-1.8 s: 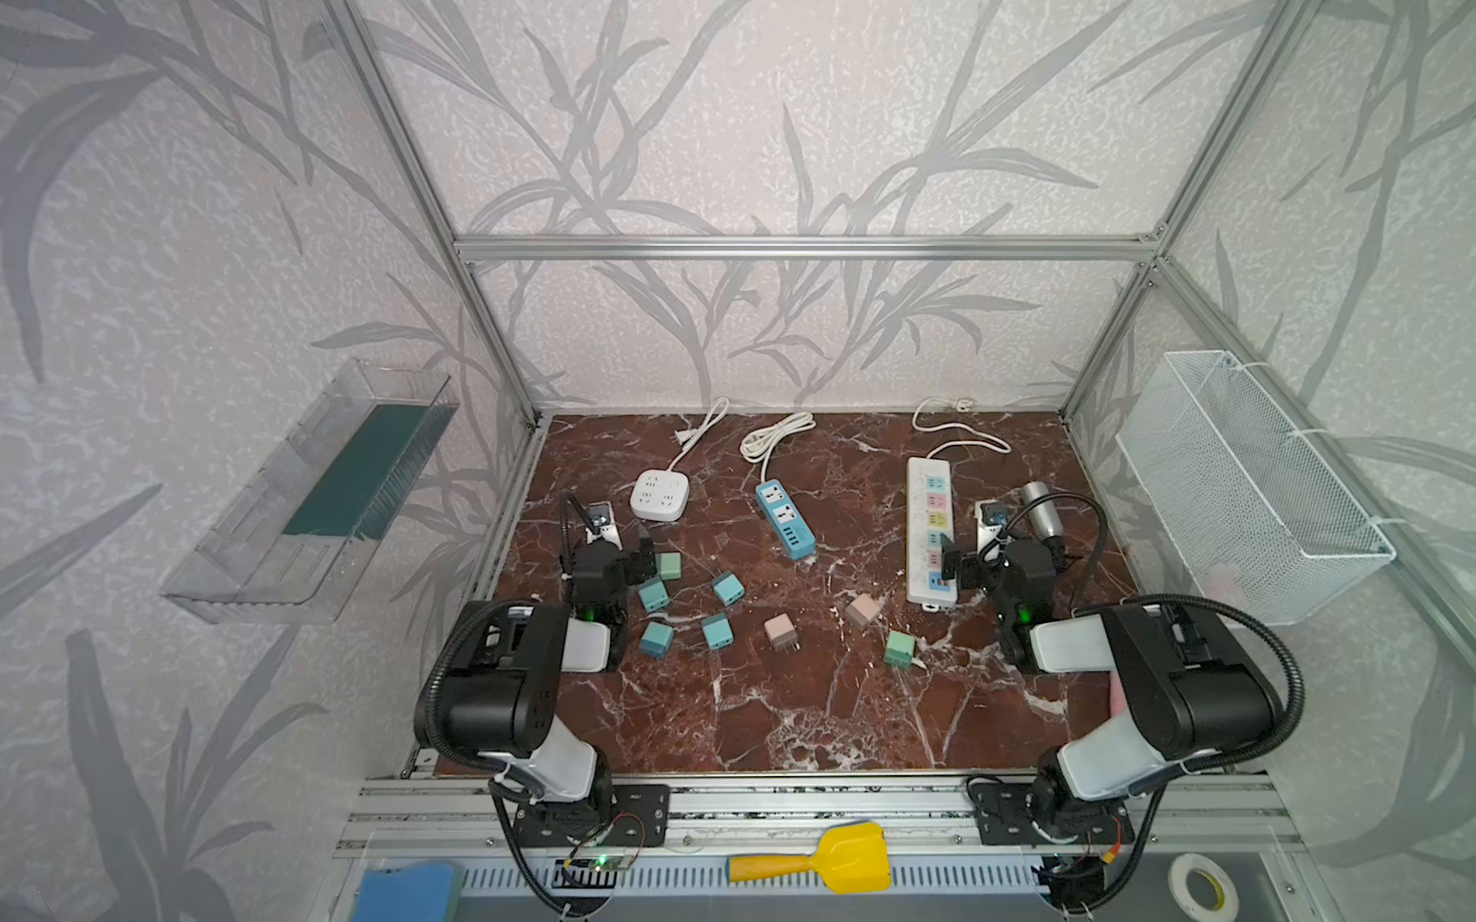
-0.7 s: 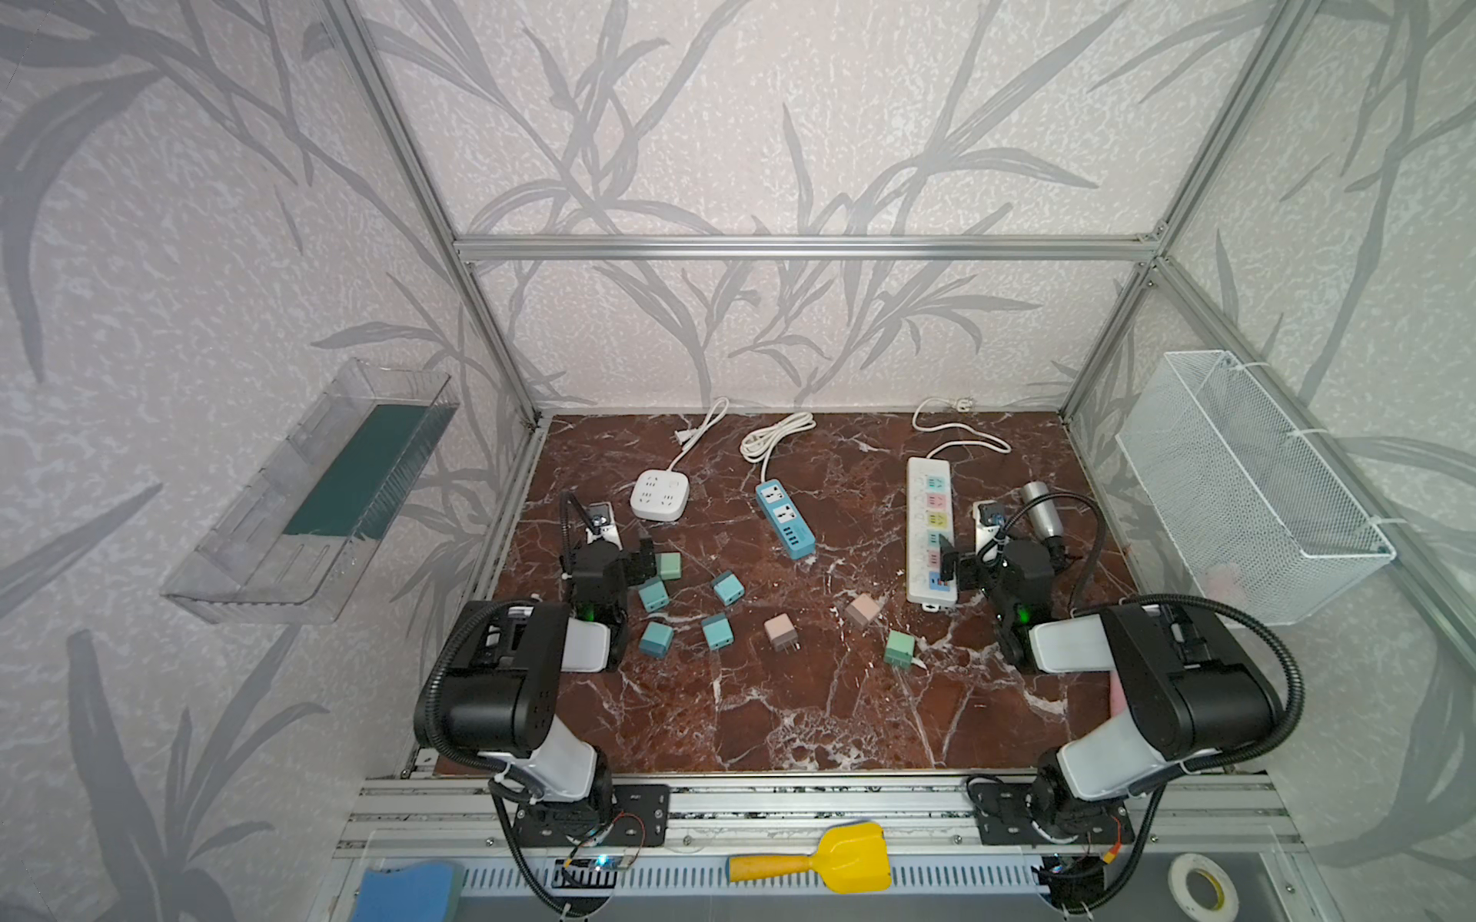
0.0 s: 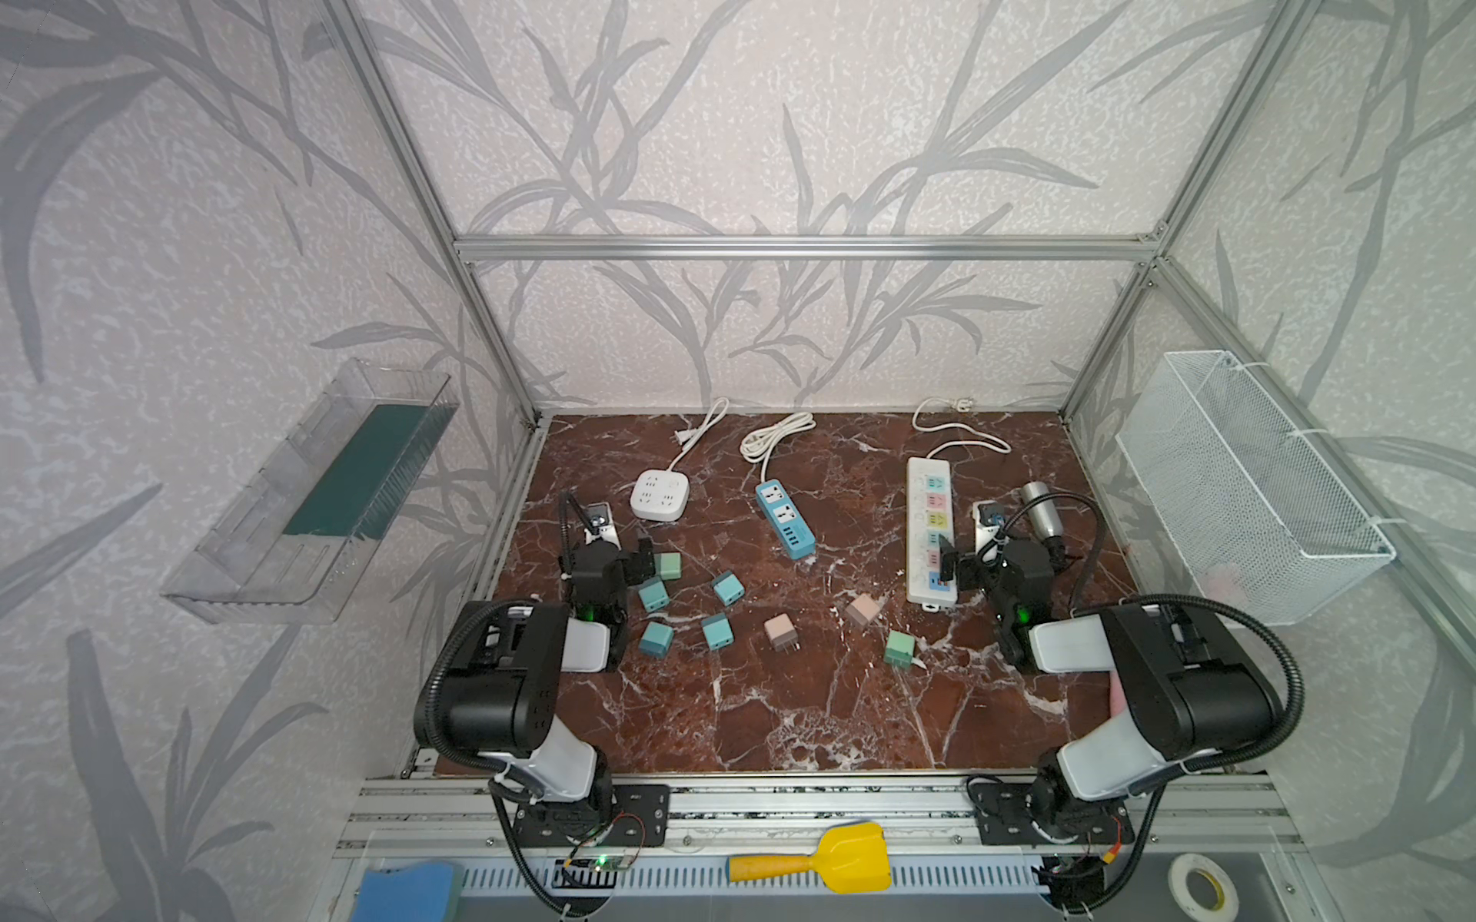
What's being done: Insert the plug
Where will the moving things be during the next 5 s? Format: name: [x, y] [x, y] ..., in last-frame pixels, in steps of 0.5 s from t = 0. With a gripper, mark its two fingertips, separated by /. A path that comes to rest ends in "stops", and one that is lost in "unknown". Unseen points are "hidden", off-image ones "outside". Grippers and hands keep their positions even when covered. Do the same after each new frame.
blue power strip: [786, 521] [786, 521] [786, 521] [786, 521] [786, 521] [786, 521] [792, 524] [812, 537] [823, 544] stops
robot's left gripper: [580, 541]/[636, 533] [563, 508]/[625, 500] [552, 468]/[609, 439] [637, 430]/[675, 406] [672, 478]/[707, 456] [675, 480]/[709, 458] [660, 478]/[692, 453] [661, 478]/[693, 453] [672, 479]/[704, 456] [733, 493]/[768, 477] [794, 533]/[835, 543]
robot's right gripper: [942, 537]/[997, 530] [946, 514]/[1004, 505] [960, 474]/[1014, 488] [908, 534]/[965, 534] [813, 547]/[862, 527] [772, 542]/[814, 524] [776, 533]/[808, 522] [808, 554]/[835, 550] [807, 542]/[852, 540] [918, 604]/[969, 600] [952, 619]/[1005, 625]

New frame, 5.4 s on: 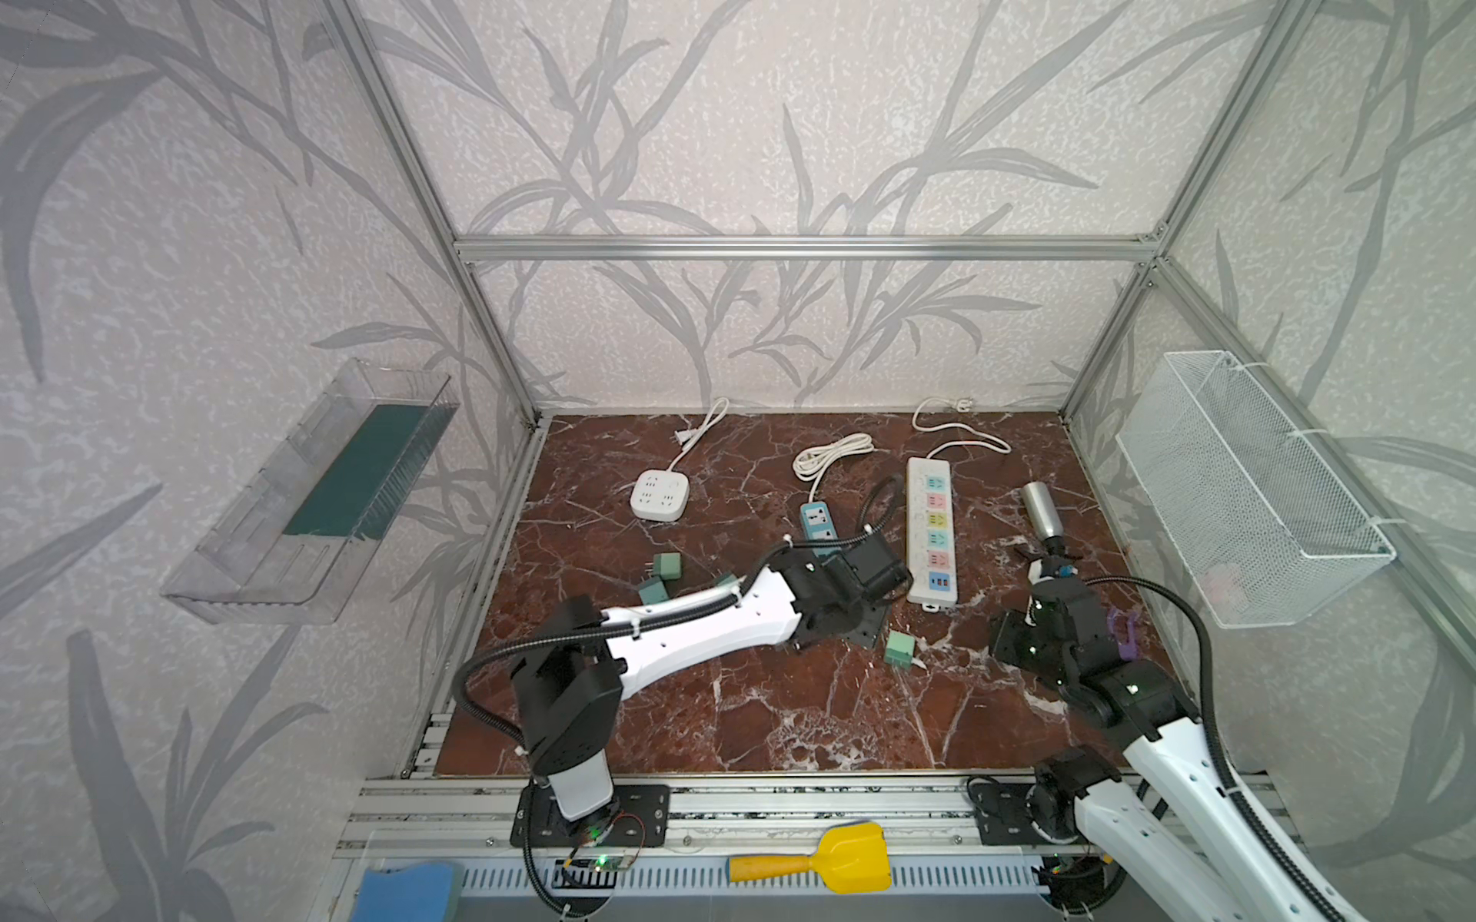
green plug cube: [899, 650] hidden hidden hidden hidden hidden hidden hidden [837, 569] stops
robot's left gripper: [837, 609]/[876, 625] [880, 640]/[922, 661] [879, 648]/[916, 668] [882, 649]/[914, 666] [886, 647]/[907, 659] [872, 605]/[893, 621] [808, 533]/[828, 550] [819, 546]/[836, 568] [831, 565]/[845, 588] stops
robot's right gripper: [988, 621]/[1008, 628] [980, 617]/[1012, 630] [973, 620]/[1008, 635] [970, 619]/[1007, 633] [968, 620]/[1007, 634] [957, 595]/[991, 607] [931, 569]/[960, 576] [880, 561]/[898, 558] [830, 568]/[855, 554] [828, 575]/[845, 564] [830, 576]/[840, 570]

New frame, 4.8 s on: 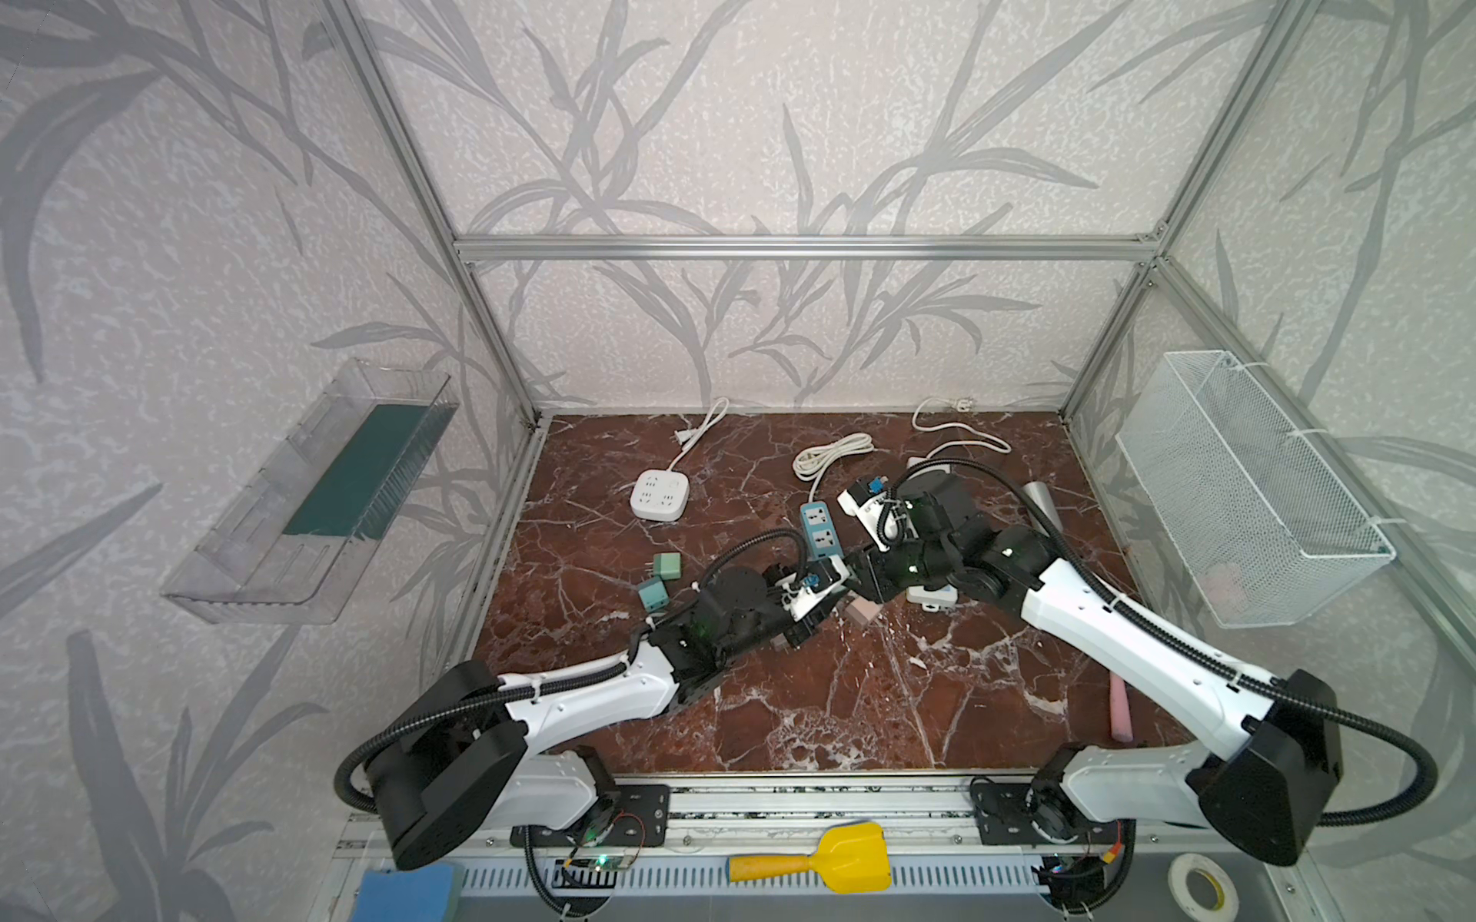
green plug cube: [837, 569] [833, 572] [830, 530] hidden hidden hidden hidden hidden hidden hidden hidden
robot's left gripper: [833, 567]/[846, 590] [808, 532]/[845, 580] [717, 481]/[782, 495] [672, 494]/[734, 486] [662, 498]/[717, 482] [659, 497]/[708, 481] [669, 498]/[716, 483] stops
robot's right gripper: [829, 577]/[841, 570] [833, 566]/[845, 560] [829, 523]/[843, 519] [818, 520]/[832, 515] [817, 494]/[830, 488] [816, 499]/[829, 495] stops

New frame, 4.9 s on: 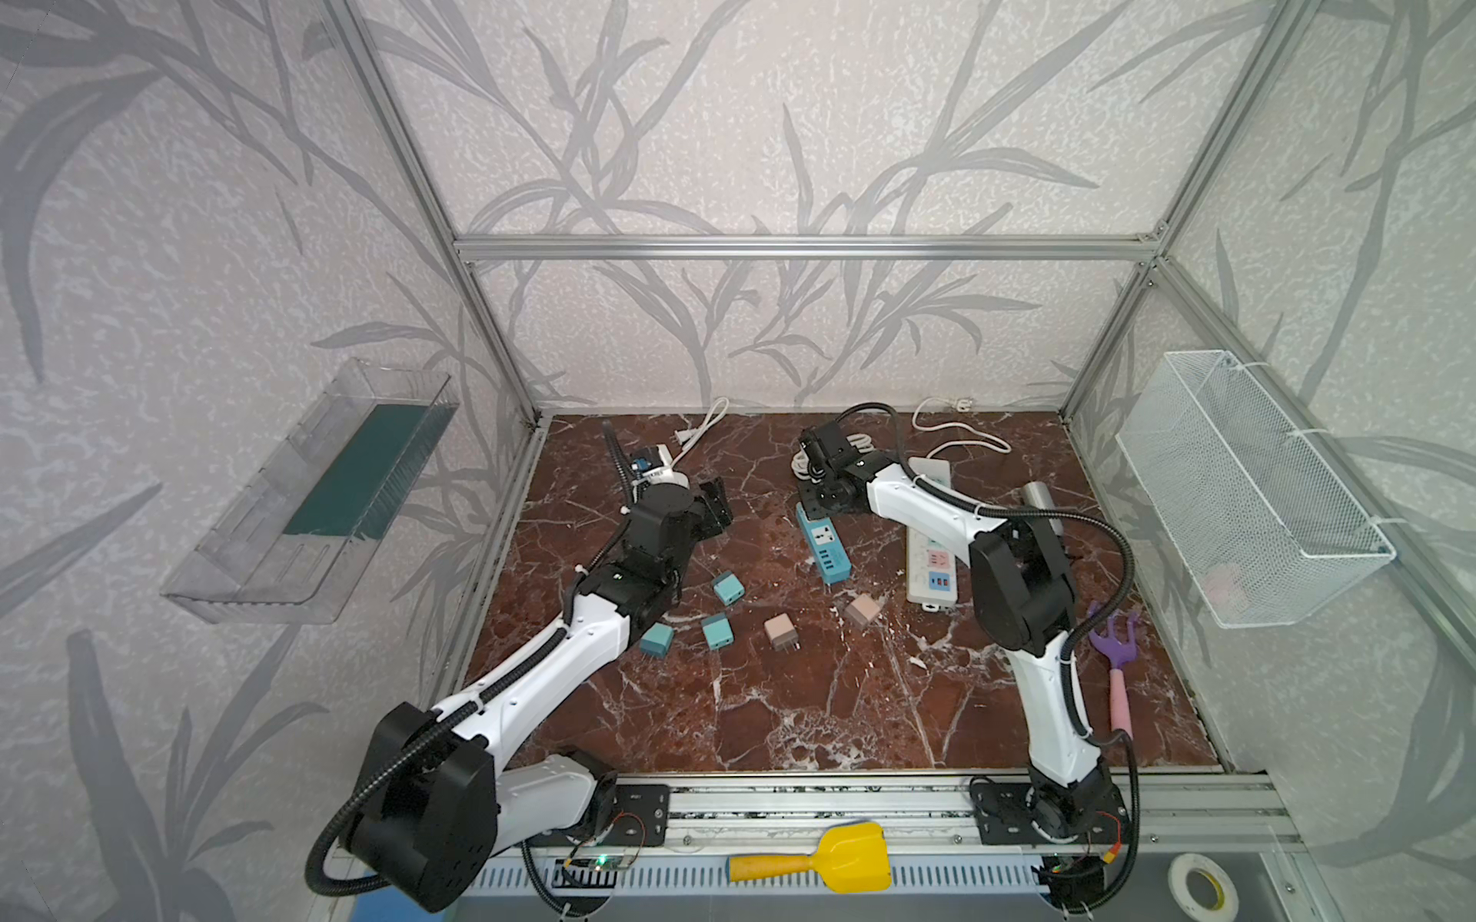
robot's left gripper: [679, 494]/[719, 480] [676, 483]/[717, 468] [674, 475]/[713, 460] [680, 479]/[718, 465] [681, 479]/[718, 466] [694, 478]/[726, 467] [740, 492]/[774, 488] [781, 511]/[824, 524] [804, 543]/[843, 565] [814, 565]/[850, 586] [821, 574]/[854, 592]
robot's right gripper: [811, 510]/[824, 505] [796, 522]/[829, 511] [814, 500]/[845, 491] [822, 488]/[848, 481] [823, 497]/[846, 491] [820, 461]/[852, 455] [885, 558]/[914, 559] [908, 573]/[946, 581] [909, 597]/[916, 598] [877, 613]/[889, 613] [888, 601]/[912, 602]

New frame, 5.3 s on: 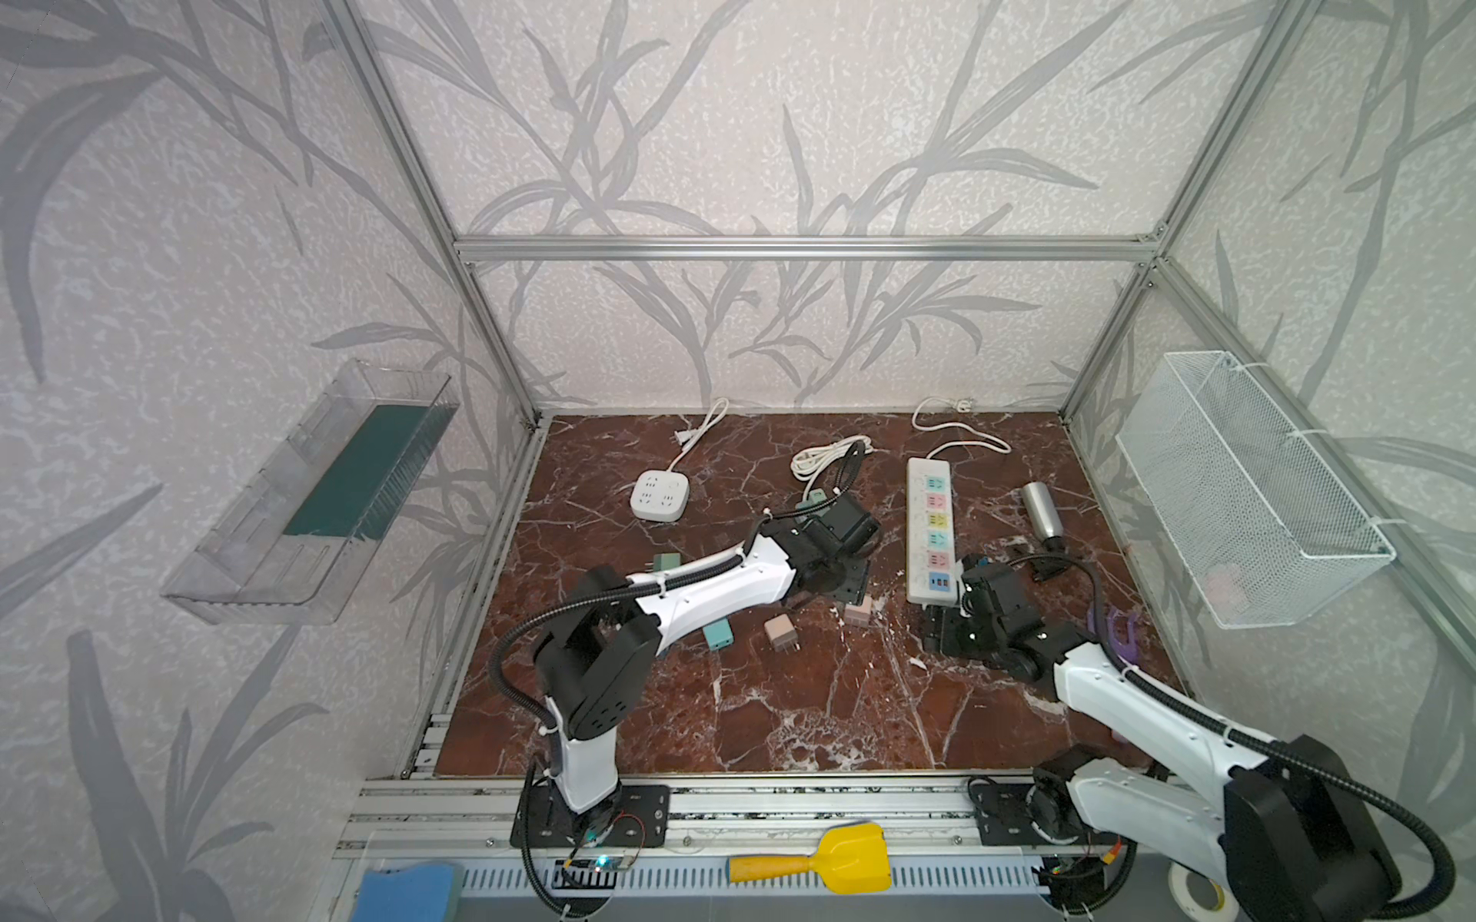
pink plug cube: [858, 609] hidden hidden hidden hidden [835, 551] [836, 552] [837, 552] [835, 544] [832, 532] [830, 526]
robot's left gripper: [823, 573]/[861, 584] [841, 596]/[878, 605] [841, 608]/[872, 617] [846, 609]/[868, 618] [818, 538]/[841, 551] [817, 536]/[834, 557] [829, 546]/[844, 568] [830, 547]/[845, 569] [812, 518]/[851, 554] [692, 486]/[739, 473] [694, 512]/[728, 493]
robot's right gripper: [918, 625]/[961, 631] [931, 616]/[975, 627] [935, 618]/[978, 630] [939, 614]/[982, 627] [928, 601]/[953, 607] [875, 552]/[894, 549] [832, 551]/[855, 543] [828, 559]/[838, 555] [844, 533]/[856, 529] [840, 532]/[852, 526] [825, 523]/[838, 518]

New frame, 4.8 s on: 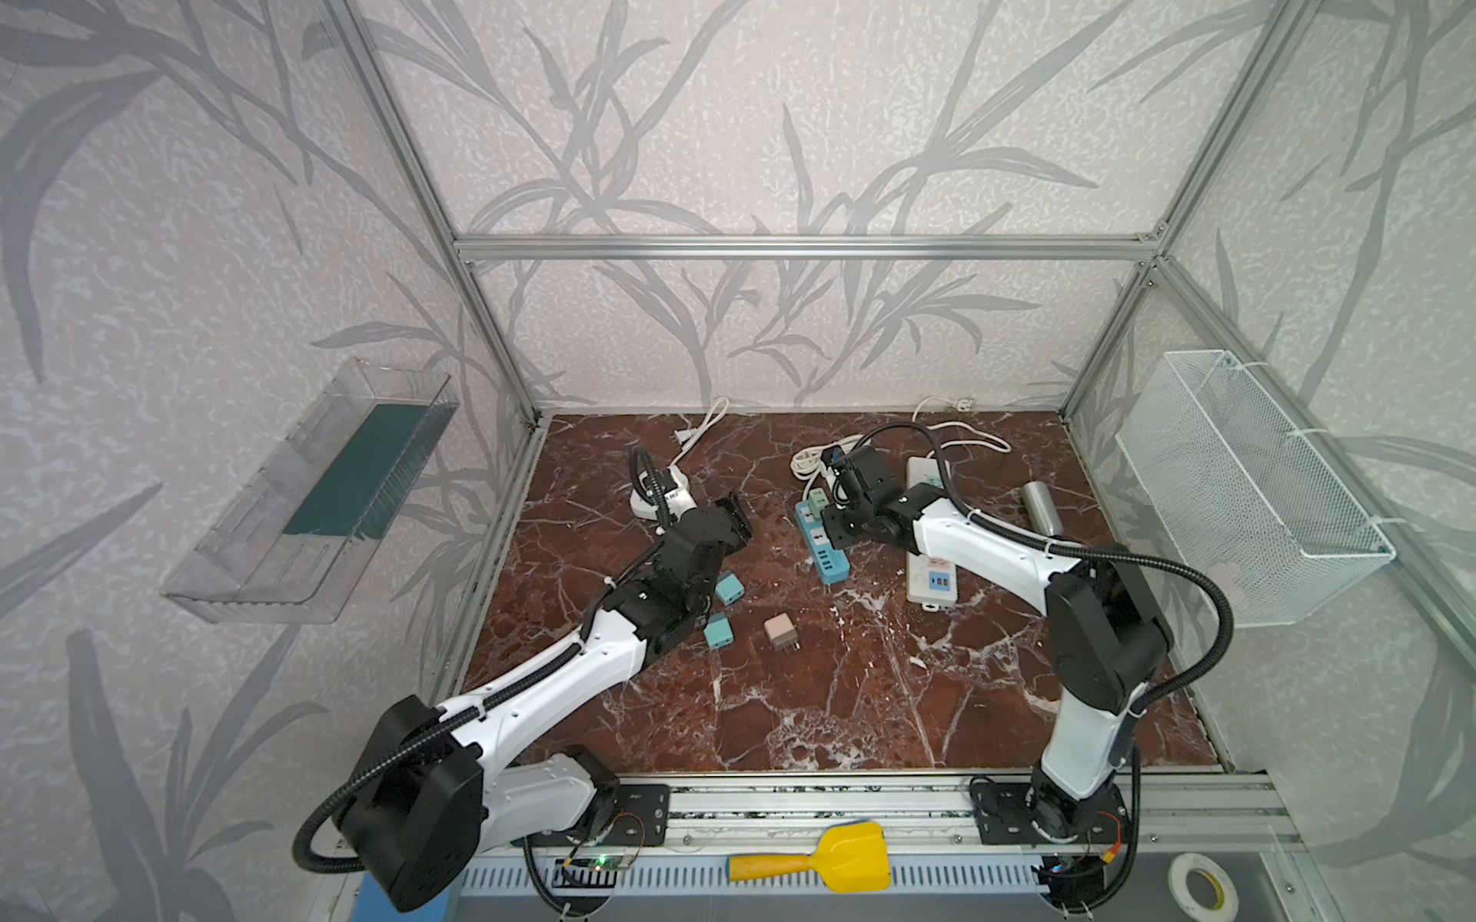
blue power strip: [823, 544] [823, 544] [823, 544] [823, 544] [823, 544] [823, 544] [823, 544] [817, 525] [810, 506] stops
green plug cube: [819, 500] [819, 500] [819, 500] [819, 500] [819, 500] [819, 500] [819, 500] [810, 483] [801, 466] stops
pink plug cube: [830, 526] hidden hidden hidden hidden [830, 523] [830, 523] [823, 505] [815, 487] stops
robot's left gripper: [697, 510]/[732, 492] [699, 505]/[729, 487] [700, 502]/[730, 484] [701, 502]/[731, 484] [702, 504]/[746, 478] [698, 501]/[741, 474] [677, 492]/[719, 462] [667, 490]/[707, 459] [646, 493]/[686, 459] [613, 472]/[665, 451] [631, 458]/[675, 445]
robot's right gripper: [829, 522]/[842, 517] [826, 527]/[838, 522] [826, 528]/[839, 524] [825, 527]/[838, 522] [821, 539]/[854, 528] [848, 561]/[871, 555] [839, 591]/[853, 589] [821, 561]/[838, 558] [809, 530]/[835, 527] [824, 574]/[867, 562] [831, 585]/[874, 570]

